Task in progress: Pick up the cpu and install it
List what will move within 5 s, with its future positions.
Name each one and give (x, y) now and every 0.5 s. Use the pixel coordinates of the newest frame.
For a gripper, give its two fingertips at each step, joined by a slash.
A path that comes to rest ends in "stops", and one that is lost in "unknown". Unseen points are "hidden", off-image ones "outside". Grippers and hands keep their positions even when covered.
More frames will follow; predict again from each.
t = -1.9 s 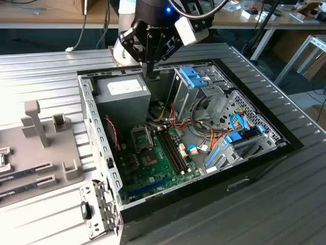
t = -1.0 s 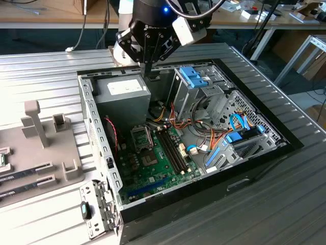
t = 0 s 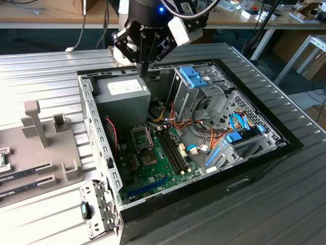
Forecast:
gripper: (142, 75)/(141, 75) (141, 75)/(140, 75) (139, 75)/(139, 75) (138, 75)/(138, 75) (136, 75)/(136, 75) (135, 76)/(135, 76) (134, 76)/(133, 76) (133, 76)/(133, 76) stops

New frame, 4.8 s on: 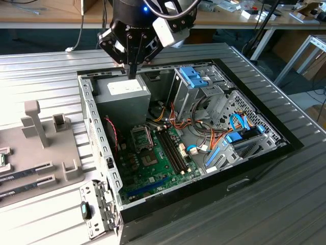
gripper: (130, 76)/(130, 76) (130, 76)/(129, 76) (129, 76)/(129, 76) (128, 76)/(128, 76) (127, 77)/(126, 77) (125, 77)/(125, 77) (124, 77)/(124, 77) (123, 77)/(123, 77) (122, 77)/(122, 77) stops

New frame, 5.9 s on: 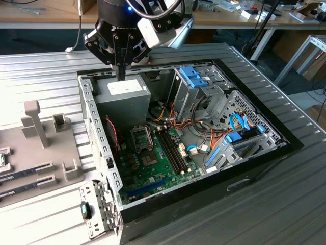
gripper: (120, 77)/(120, 77) (119, 77)/(119, 77) (119, 77)/(119, 77) (118, 77)/(118, 77) (117, 78)/(117, 78) (116, 78)/(116, 78) (115, 78)/(115, 78) (115, 78)/(115, 78) (114, 78)/(114, 78) (112, 78)/(112, 78) (110, 78)/(110, 78)

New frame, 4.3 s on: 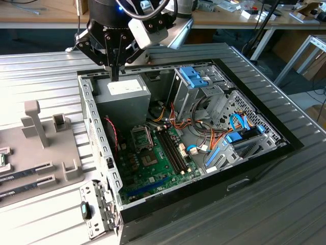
gripper: (113, 78)/(113, 78) (111, 78)/(111, 78) (109, 78)/(109, 78) (108, 79)/(108, 79) (107, 79)/(107, 79) (106, 79)/(106, 79) (105, 79)/(105, 79) (104, 79)/(104, 79) stops

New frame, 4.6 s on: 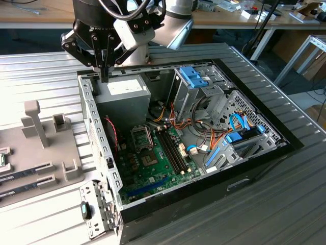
gripper: (103, 79)/(103, 79) (102, 79)/(102, 79) (101, 79)/(101, 79) (100, 80)/(100, 80) (100, 80)/(100, 80) (99, 80)/(99, 80) (98, 80)/(98, 80) (97, 80)/(96, 80) (95, 80)/(95, 80) (93, 80)/(93, 80) (92, 81)/(92, 81)

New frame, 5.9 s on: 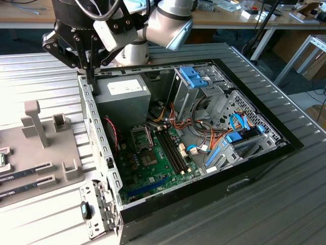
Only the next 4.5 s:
gripper: (90, 81)/(89, 81) (88, 81)/(88, 81) (87, 81)/(87, 81) (86, 81)/(86, 81) (85, 81)/(85, 81) (84, 81)/(84, 81) (83, 82)/(83, 82) (81, 82)/(81, 82) (79, 82)/(79, 82) (77, 82)/(77, 82)

